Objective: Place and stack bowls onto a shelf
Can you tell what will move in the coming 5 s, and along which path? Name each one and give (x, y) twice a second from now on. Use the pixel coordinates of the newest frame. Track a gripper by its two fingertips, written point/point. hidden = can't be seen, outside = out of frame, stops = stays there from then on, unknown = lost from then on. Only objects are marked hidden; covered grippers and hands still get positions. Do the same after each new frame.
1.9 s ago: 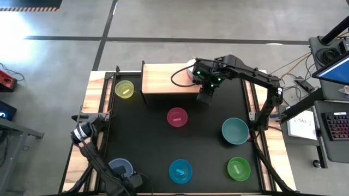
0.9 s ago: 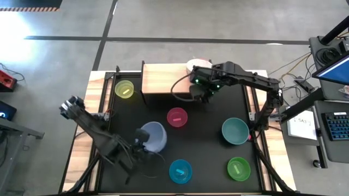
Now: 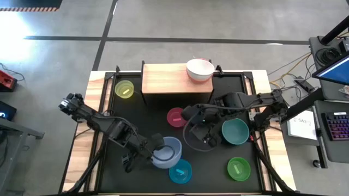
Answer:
periwinkle blue bowl: (166, 152) (172, 150) (174, 147) (175, 147) (179, 150) (182, 146) (184, 141) (186, 129) (194, 82) (203, 60) (201, 64)
left gripper: (155, 151)/(154, 153) (161, 147)/(160, 149) (163, 144)/(162, 146) (166, 142)/(164, 144) (169, 143)/(168, 145) (172, 138)/(167, 144) (171, 132)/(163, 142) (161, 126)/(153, 139) (157, 125)/(150, 137) stops
right gripper: (190, 129)/(199, 140) (186, 133)/(196, 144) (183, 137)/(192, 147) (183, 139)/(190, 146) (188, 142)/(191, 145) (191, 139)/(193, 142) (193, 136)/(194, 138) (195, 125)/(197, 128) (202, 85)/(203, 87) (208, 66)/(209, 68) (206, 70)/(207, 72)

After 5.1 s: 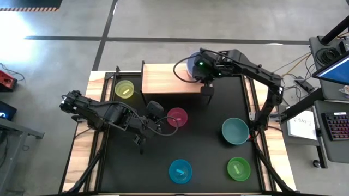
teal bowl: (236, 131) (236, 131) (236, 131) (236, 131) (236, 131) (236, 131) (236, 131) (235, 131) (235, 130) (235, 129) (217, 137)
left gripper: (157, 125)/(150, 138) (156, 125)/(149, 138) (156, 125)/(149, 138) (155, 125)/(148, 138) (155, 125)/(148, 137) (153, 124)/(146, 137) (151, 124)/(144, 136) (151, 124)/(145, 137) (153, 125)/(146, 138) (154, 127)/(147, 139) (159, 132)/(151, 144)
right gripper: (205, 70)/(207, 72) (204, 69)/(208, 73) (203, 68)/(209, 74) (203, 70)/(210, 77) (201, 80)/(206, 90) (204, 101)/(210, 111) (214, 127)/(222, 133) (220, 132)/(228, 135) (222, 132)/(227, 134) (224, 132)/(226, 134) (214, 144)/(216, 146)

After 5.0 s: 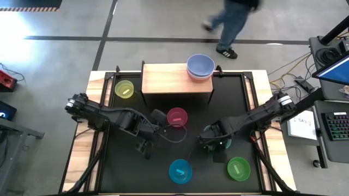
teal bowl: (217, 137) (196, 146) (193, 156) (189, 155) (187, 153) (185, 150) (184, 147) (182, 141) (180, 116) (187, 83) (194, 57)
left gripper: (159, 132)/(151, 144) (172, 142)/(161, 154) (181, 143)/(168, 155) (185, 146)/(178, 156) (182, 144)/(176, 151) (179, 142)/(175, 146) (176, 139)/(173, 141) (173, 133)/(171, 136) (171, 112)/(170, 114) (179, 86)/(178, 88) (189, 66)/(189, 69)
right gripper: (214, 144)/(216, 146) (202, 151)/(203, 153) (202, 154)/(204, 156) (200, 151)/(201, 154) (197, 147)/(201, 153) (195, 144)/(200, 153) (194, 138)/(200, 151) (199, 126)/(204, 139) (205, 119)/(209, 132) (211, 116)/(216, 129) (212, 116)/(216, 129)

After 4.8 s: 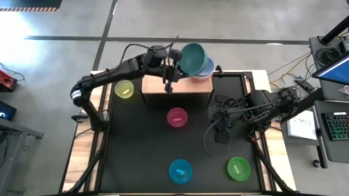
teal bowl: (193, 59) (197, 54) (196, 55) (198, 61) (199, 64) stops
translucent pink bowl: (177, 117) (177, 117) (177, 117) (177, 117) (177, 117) (177, 117) (177, 117) (177, 117) (177, 117) (177, 117) (175, 110)
left gripper: (187, 68)/(185, 70) (194, 65)/(194, 69) (193, 65)/(194, 68) (196, 63)/(194, 71) (191, 72)/(188, 81) (181, 95)/(178, 103) (176, 114)/(170, 122) (175, 116)/(168, 124) (174, 118)/(168, 124) (173, 120)/(170, 123) (170, 114)/(168, 116)
right gripper: (212, 116)/(216, 129) (212, 116)/(216, 129) (212, 116)/(216, 129) (212, 116)/(216, 129) (212, 117)/(216, 130) (211, 118)/(216, 132) (212, 122)/(216, 135) (212, 124)/(217, 137) stops

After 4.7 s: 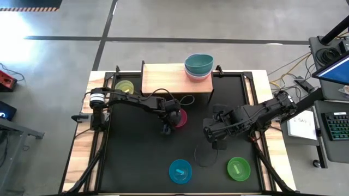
translucent pink bowl: (177, 117) (173, 106) (169, 95) (165, 84) (163, 80) (162, 76) stops
left gripper: (172, 121)/(171, 123) (168, 110)/(167, 112) (164, 98)/(162, 101) (160, 87)/(158, 89) (159, 83)/(157, 86) (158, 79)/(155, 83) (160, 87)/(156, 92) (163, 101)/(159, 110) (165, 114)/(161, 125) (164, 121)/(158, 133) (163, 125)/(156, 137)
right gripper: (212, 125)/(216, 138) (212, 125)/(216, 138) (212, 125)/(216, 138) (212, 125)/(216, 138) (211, 125)/(216, 138) (211, 125)/(215, 138) (214, 135)/(220, 146) (219, 152)/(227, 160) (224, 166)/(233, 171) (226, 168)/(234, 171) (230, 169)/(232, 170)

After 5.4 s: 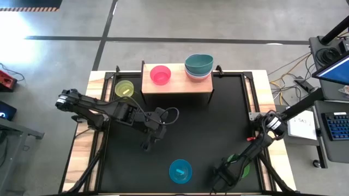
translucent green bowl: (238, 166) (210, 169) (185, 169) (180, 167) (179, 167) (179, 166) (179, 166) (178, 165) (175, 161) (175, 157) (175, 145)
left gripper: (163, 130)/(155, 142) (162, 141)/(153, 152) (165, 153)/(155, 164) (169, 155)/(162, 167) (171, 157)/(164, 167) (172, 159)/(165, 166) (173, 161)/(165, 166) (171, 163)/(167, 166) (166, 166)/(165, 168) (167, 164)/(165, 167) (167, 154)/(166, 156)
right gripper: (228, 169)/(230, 170) (207, 174)/(209, 176) (191, 169)/(193, 172) (186, 164)/(188, 167) (185, 163)/(187, 165) (186, 162)/(188, 164) (187, 162)/(189, 164) (187, 160)/(189, 163) (184, 155)/(190, 164) (185, 149)/(193, 161) (189, 138)/(196, 150)

